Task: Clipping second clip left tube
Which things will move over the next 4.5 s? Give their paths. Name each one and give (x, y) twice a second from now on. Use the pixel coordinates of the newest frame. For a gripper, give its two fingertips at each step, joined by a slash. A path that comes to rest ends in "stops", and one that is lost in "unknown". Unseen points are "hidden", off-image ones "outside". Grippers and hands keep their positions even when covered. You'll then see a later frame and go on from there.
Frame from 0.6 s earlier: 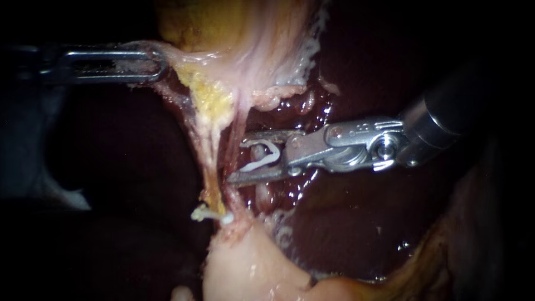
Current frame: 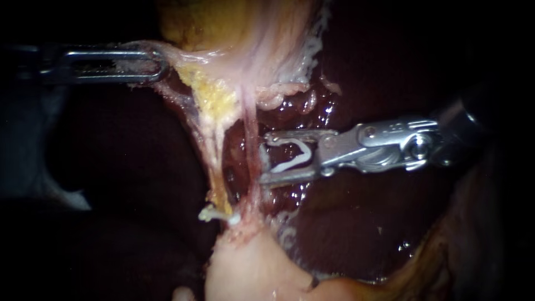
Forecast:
white surgical clip: (292, 155) (284, 167) (276, 179) (267, 191) (250, 190) (226, 204) (214, 219) (209, 231) (206, 235) (203, 239)
right gripper: (265, 137)/(260, 180) (256, 149)/(250, 193) (248, 162)/(241, 205) (239, 174)/(232, 218) (222, 174)/(218, 217) (206, 186)/(195, 230) (189, 202)/(181, 245) (182, 216)/(174, 256) (177, 225)/(171, 257) (172, 233)/(168, 258)

